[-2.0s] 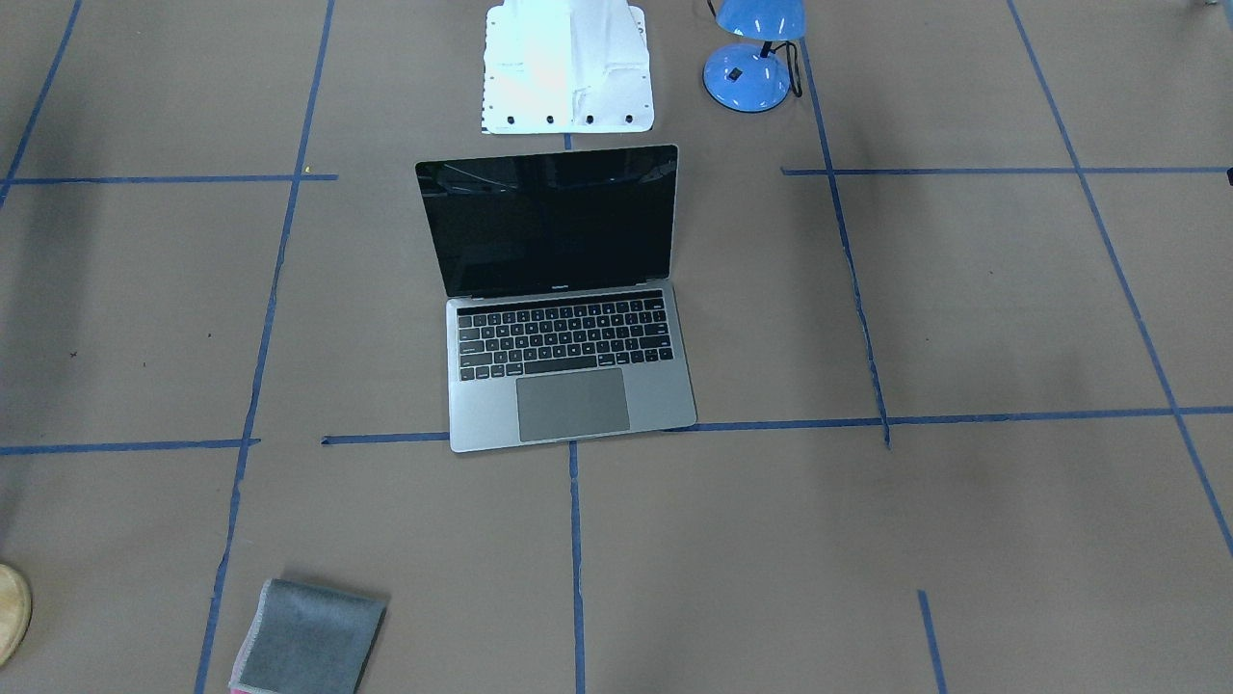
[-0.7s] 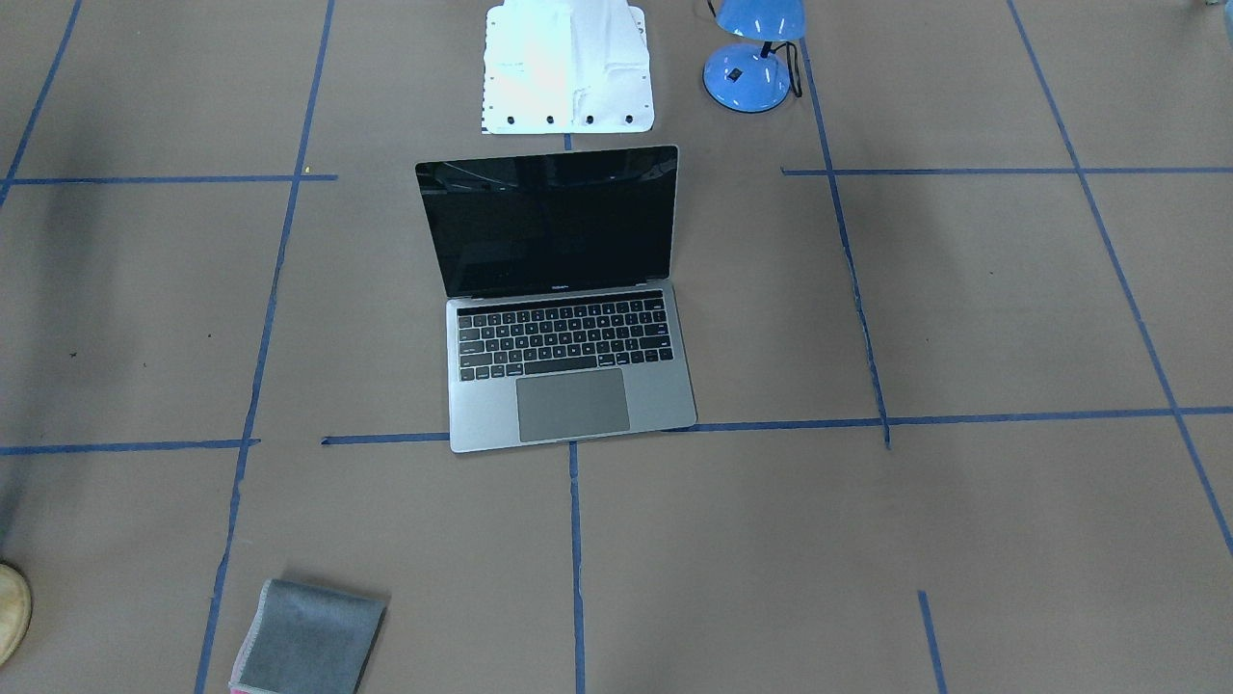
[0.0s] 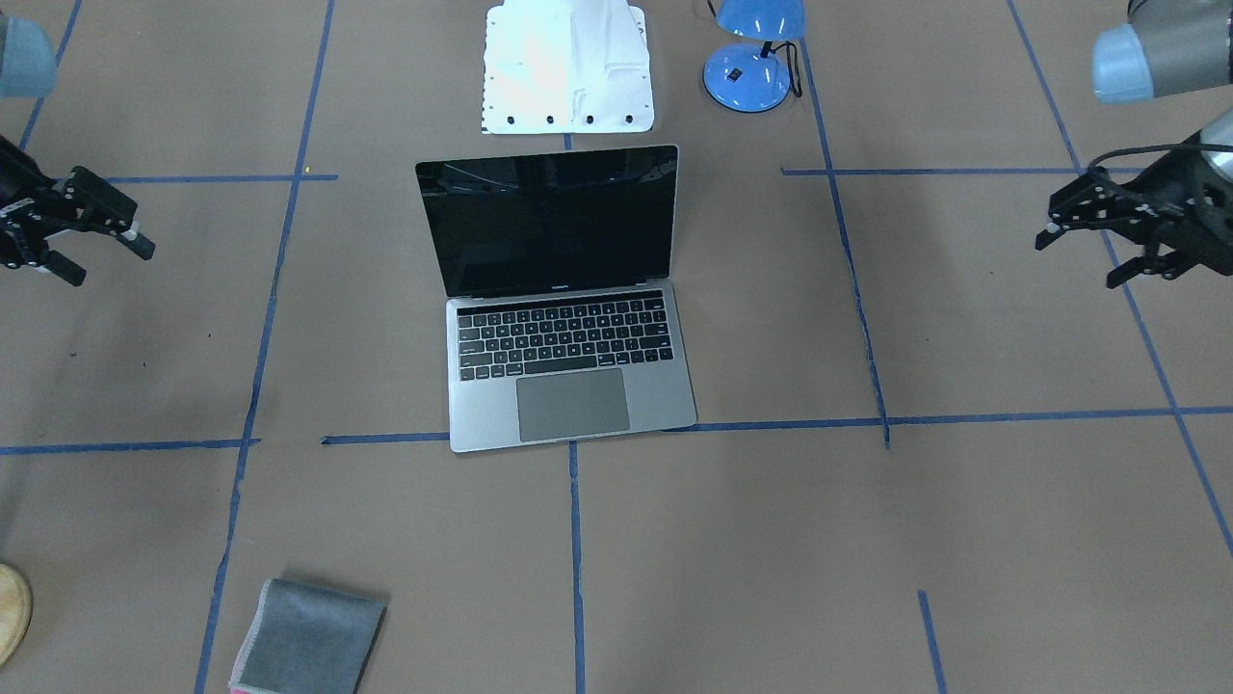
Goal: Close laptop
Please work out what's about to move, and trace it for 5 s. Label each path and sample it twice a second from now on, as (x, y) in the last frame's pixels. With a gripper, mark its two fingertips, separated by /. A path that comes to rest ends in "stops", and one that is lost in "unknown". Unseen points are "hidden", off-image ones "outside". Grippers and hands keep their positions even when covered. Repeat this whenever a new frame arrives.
silver laptop: (559, 297) (559, 297) (559, 297) (559, 297) (559, 297) (559, 297) (559, 297) (559, 299) (560, 312) (562, 325) (564, 339)
robot's left gripper: (1112, 284)/(1044, 249) (959, 264)/(905, 227) (824, 224)/(783, 192) (753, 191)/(751, 189) (691, 166)/(691, 166) (664, 161)/(664, 161) (659, 158)/(659, 158) (657, 151)/(657, 151) (658, 159)/(658, 158) (658, 186)/(658, 186) (661, 231)/(660, 231)
robot's right gripper: (114, 254)/(43, 280) (258, 200)/(196, 227) (344, 173)/(304, 191) (378, 154)/(374, 156) (423, 142)/(423, 142) (442, 142)/(442, 142) (436, 155)/(436, 155) (436, 174)/(436, 174) (437, 194)/(437, 194) (435, 225)/(435, 225) (428, 267)/(428, 267)

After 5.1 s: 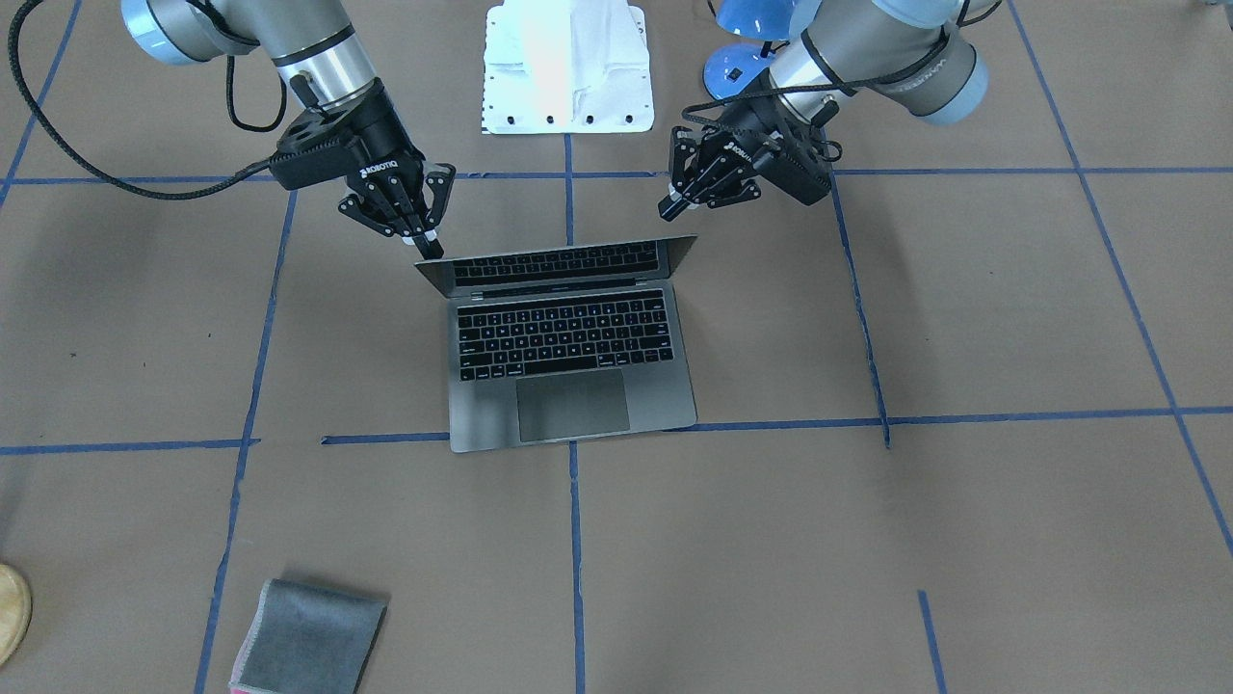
robot's left gripper: (664, 242)/(664, 242) (682, 310)/(682, 310) (683, 376)/(683, 376) (686, 419)/(685, 419) (702, 414)/(695, 414) (813, 395)/(756, 394) (1021, 366)/(942, 354) outside/(1171, 285) outside outside/(1229, 194) outside
robot's right gripper: (429, 276)/(429, 276) (428, 323)/(428, 323) (433, 377)/(433, 377) (445, 420)/(445, 420) (426, 430)/(425, 430) (334, 451)/(300, 449) (86, 444)/outside outside outside stops

